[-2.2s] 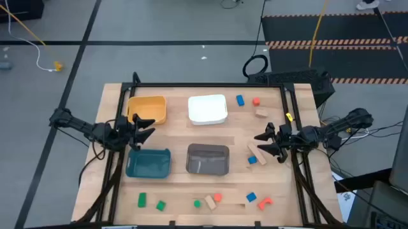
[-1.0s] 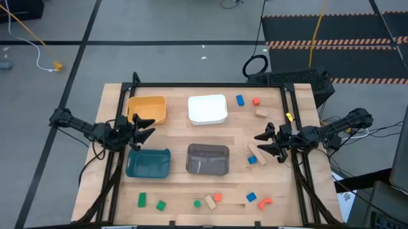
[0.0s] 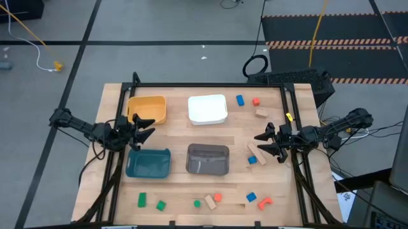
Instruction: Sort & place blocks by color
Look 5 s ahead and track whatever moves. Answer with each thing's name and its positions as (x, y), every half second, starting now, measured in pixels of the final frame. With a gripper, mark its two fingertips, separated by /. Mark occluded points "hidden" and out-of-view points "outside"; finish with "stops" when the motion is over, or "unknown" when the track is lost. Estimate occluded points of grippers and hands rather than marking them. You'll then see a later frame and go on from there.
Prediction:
robot's left gripper: (155, 121)/(155, 129) (155, 121)/(155, 129) (154, 120)/(154, 128) (155, 129)/(151, 138) (173, 140)/(170, 149) (186, 158)/(187, 168) (175, 184)/(178, 190) (158, 203)/(164, 206) (141, 204)/(151, 206) (135, 203)/(145, 204) (136, 203)/(146, 203)

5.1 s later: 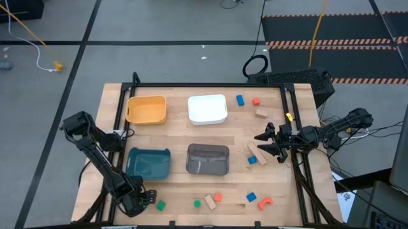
green rectangular block: hidden hidden hidden hidden (185, 169) (174, 143) (158, 116) (152, 108) hidden hidden (159, 115)
robot's left gripper: (136, 204)/(147, 203) (137, 203)/(147, 203) (145, 205)/(150, 205) (157, 206)/(162, 206) (181, 182)/(185, 183) (178, 149)/(182, 151) (154, 115)/(160, 116) (150, 110)/(155, 111) (152, 113)/(158, 112) (158, 106)/(164, 107) (180, 135)/(183, 141)

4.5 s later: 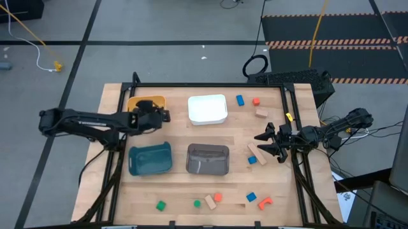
robot's left gripper: (158, 106)/(164, 107) (180, 135)/(183, 141) (181, 172)/(182, 180) (174, 187)/(174, 195) (176, 194)/(176, 202) (180, 196)/(176, 210) (191, 197)/(188, 211) (195, 197)/(193, 211) (197, 194)/(196, 208) (197, 193)/(196, 207) (198, 192)/(198, 205)

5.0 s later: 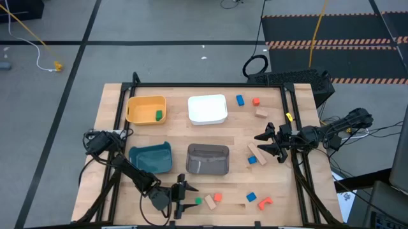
green cylinder block: (198, 201) (199, 200) (199, 198) (200, 199) (199, 189) (188, 151) (164, 122) (149, 106) (148, 107) hidden hidden
robot's left gripper: (198, 192)/(198, 205) (200, 191)/(199, 204) (200, 193)/(199, 202) (202, 198)/(201, 204) (201, 192)/(199, 198) (188, 147)/(190, 153) (159, 107)/(163, 110) (145, 106)/(150, 106) (145, 106)/(153, 108) (163, 102)/(170, 106) (173, 116)/(176, 121)

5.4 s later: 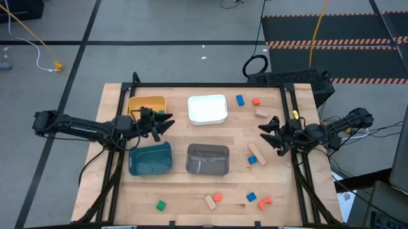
robot's right gripper: (259, 135)/(258, 128) (256, 113)/(261, 108) (247, 105)/(254, 100) (242, 100)/(248, 98) (241, 101)/(248, 99) (237, 90)/(242, 88) (239, 93)/(247, 92) (235, 101)/(245, 99) (233, 104)/(242, 103) (234, 103)/(243, 102) (241, 104)/(244, 103)

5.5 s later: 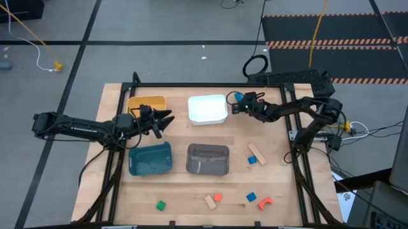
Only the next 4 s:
blue rectangular block: (239, 98) (223, 96) (216, 107) (210, 116) stops
robot's right gripper: (239, 101)/(242, 101) (224, 100)/(226, 99) (217, 113)/(220, 110) (216, 114)/(221, 110) (223, 120)/(227, 115) (238, 137)/(243, 132) (251, 146)/(258, 144) (246, 148)/(252, 146) (246, 148)/(251, 143)

